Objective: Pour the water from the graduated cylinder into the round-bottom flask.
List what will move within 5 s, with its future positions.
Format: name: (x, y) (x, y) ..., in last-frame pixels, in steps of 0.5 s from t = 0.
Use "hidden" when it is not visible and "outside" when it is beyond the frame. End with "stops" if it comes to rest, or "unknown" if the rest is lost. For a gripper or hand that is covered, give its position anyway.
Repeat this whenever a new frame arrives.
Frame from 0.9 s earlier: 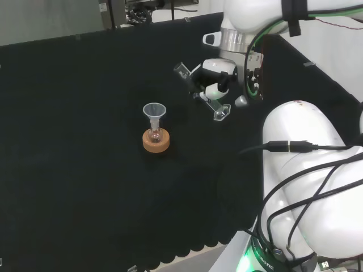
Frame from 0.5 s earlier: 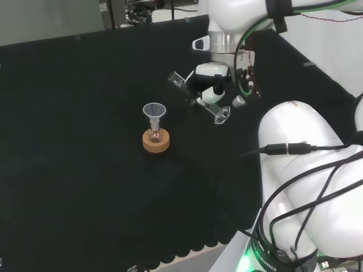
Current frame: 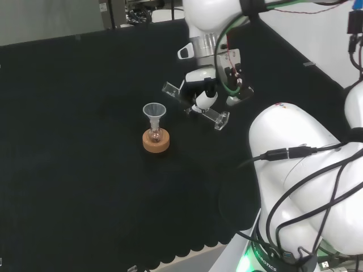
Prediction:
robot's hand: (189, 113) (193, 115) (193, 117) (192, 119) (194, 118) (195, 117) (194, 115) (194, 114) (194, 112) stops

